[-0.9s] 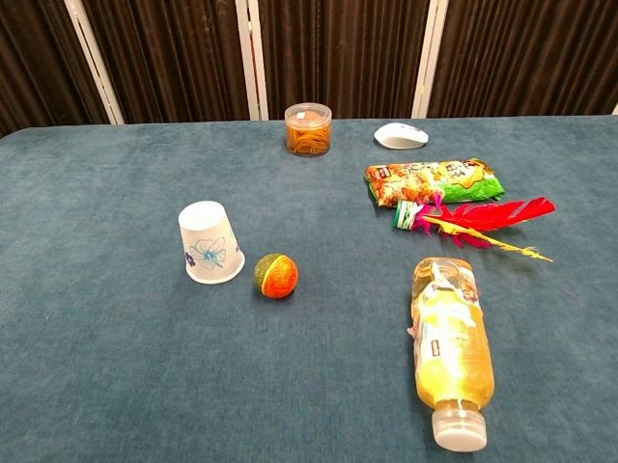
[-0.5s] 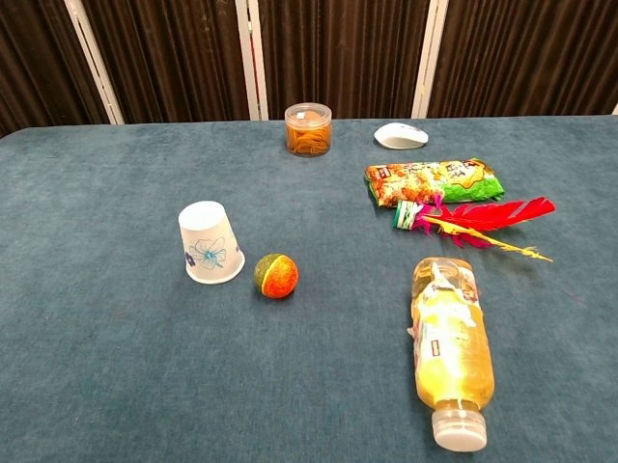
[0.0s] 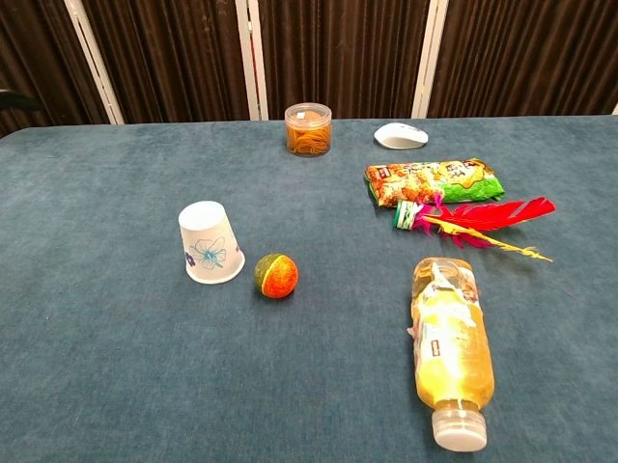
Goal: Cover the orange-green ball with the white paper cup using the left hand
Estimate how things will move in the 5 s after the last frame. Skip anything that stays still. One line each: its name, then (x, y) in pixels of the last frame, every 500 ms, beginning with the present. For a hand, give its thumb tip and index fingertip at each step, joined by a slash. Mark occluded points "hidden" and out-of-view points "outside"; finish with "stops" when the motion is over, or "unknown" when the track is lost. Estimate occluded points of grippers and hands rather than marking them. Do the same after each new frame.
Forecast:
white floral paper cup: (210, 243) (210, 243) (210, 243) (210, 242) (234, 207) (263, 214) (274, 239) (255, 256) (249, 276) stops
left robot hand: (0, 198)/(42, 106) (145, 214)/(181, 120) (196, 233)/(218, 169) (210, 233)/(218, 196) (233, 196)/(238, 159) (261, 203)/(268, 163) (273, 228)/(281, 188) (251, 249)/(265, 197) (202, 266)/(238, 162) (96, 228)/(128, 104) outside

